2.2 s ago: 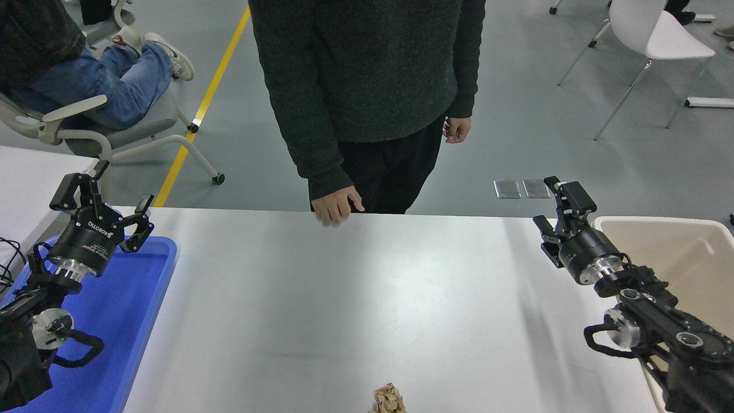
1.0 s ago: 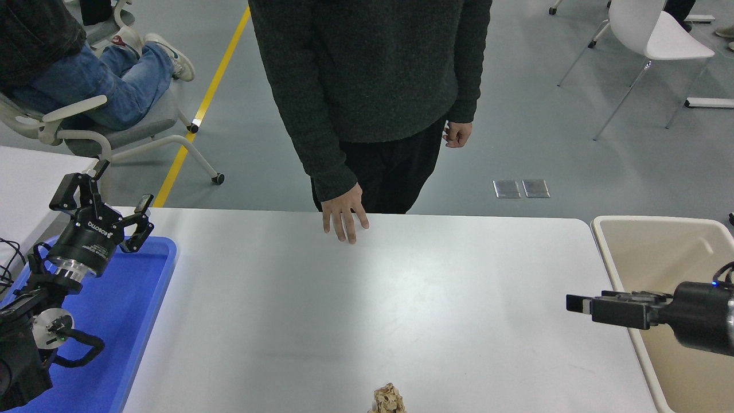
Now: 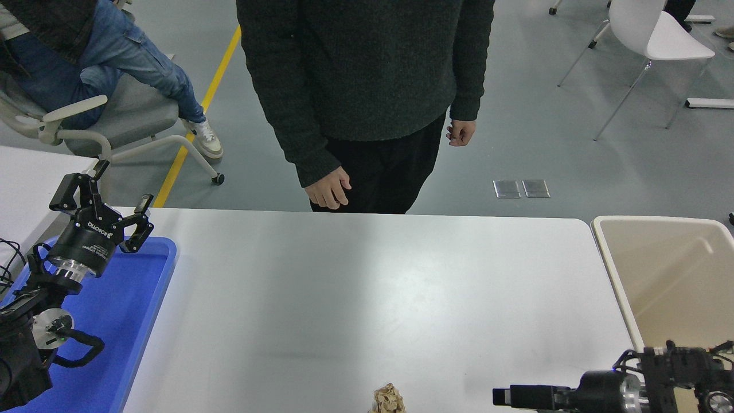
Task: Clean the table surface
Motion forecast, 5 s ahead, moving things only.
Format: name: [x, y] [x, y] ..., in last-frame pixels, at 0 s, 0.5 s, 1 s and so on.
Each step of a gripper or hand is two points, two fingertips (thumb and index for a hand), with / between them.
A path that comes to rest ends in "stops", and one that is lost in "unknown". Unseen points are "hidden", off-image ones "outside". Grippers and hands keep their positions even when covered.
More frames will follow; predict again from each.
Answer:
crumpled brown paper ball: [389, 404] [389, 404] [389, 404] [389, 404] [389, 404] [389, 404] [389, 406] [396, 411] [434, 392] [504, 336] [585, 280]
left hand of standing person: [350, 188]/[346, 204] [322, 114]/[317, 132] [336, 89]/[338, 111] [333, 93]/[336, 116] [335, 93]/[339, 115] [343, 92]/[346, 114] stops
right hand of standing person: [447, 137]/[451, 143] [451, 65]/[452, 79] [434, 59]/[428, 78] [426, 61]/[419, 84] [428, 61]/[420, 84] [435, 57]/[428, 81] [436, 58]/[429, 82] stops
robot's right gripper: [486, 399]/[519, 405] outside outside outside outside outside outside outside outside [505, 350]/[505, 350] [591, 292]/[591, 292]

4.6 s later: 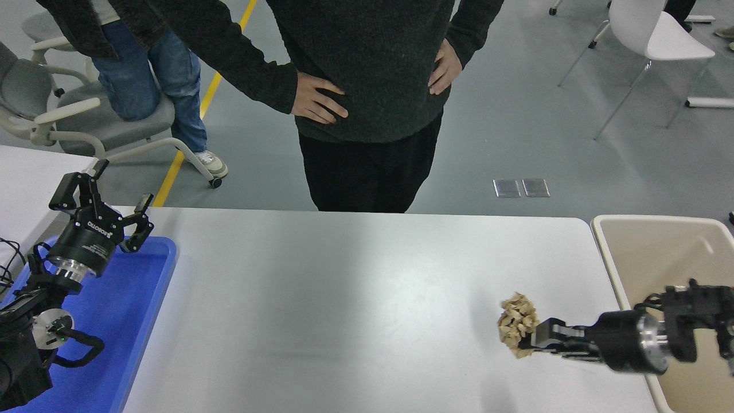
crumpled brown paper ball: [518, 325] [598, 271] [623, 254] [640, 239] [684, 224] [713, 236] [708, 262] [694, 293] [689, 305] hidden hidden
left hand of standing person: [344, 94]/[347, 116] [345, 96]/[349, 118] [349, 99]/[352, 122] [350, 101]/[353, 124] [348, 102]/[351, 125] [346, 100]/[349, 123] [346, 98]/[350, 120] [345, 98]/[350, 120] [345, 98]/[349, 121] [346, 98]/[349, 122] [356, 73]/[349, 133]
right hand of standing person: [436, 61]/[429, 86] [436, 62]/[429, 88] [440, 63]/[434, 88] [442, 64]/[435, 90] [439, 66]/[432, 91] [436, 65]/[430, 90] [436, 63]/[430, 87] [435, 63]/[428, 88] [435, 63]/[428, 88] [436, 63]/[429, 88] [460, 54]/[453, 80]
robot's right gripper: [521, 335]/[521, 335] [602, 284]/[602, 284] [621, 272]/[621, 272] [638, 257]/[638, 257] [686, 233]/[686, 233] [710, 250]/[710, 250] [696, 279]/[696, 279] [686, 313]/[686, 313] [658, 309]/[703, 340] [661, 299]/[701, 334] [673, 266]/[702, 306]

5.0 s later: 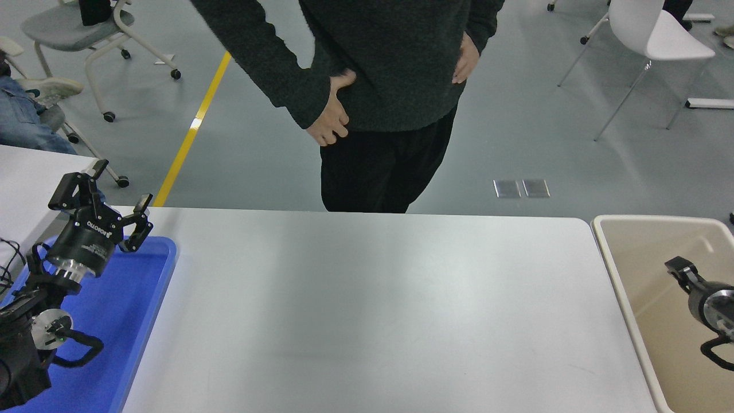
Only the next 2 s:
left hand of standing person: [354, 75]/[347, 134] [411, 10]/[421, 65] [387, 146]/[378, 152] [503, 152]/[489, 159] [610, 147]/[601, 153]
right hand of standing person: [460, 54]/[453, 80] outside outside [666, 162]/[665, 177] outside
seated person's hand: outside outside outside [26, 111]/[33, 128] [47, 112]/[48, 130]
robot's right gripper: [673, 267]/[702, 307] [608, 207]/[609, 250] [560, 158]/[535, 197] [575, 166]/[541, 199] unknown

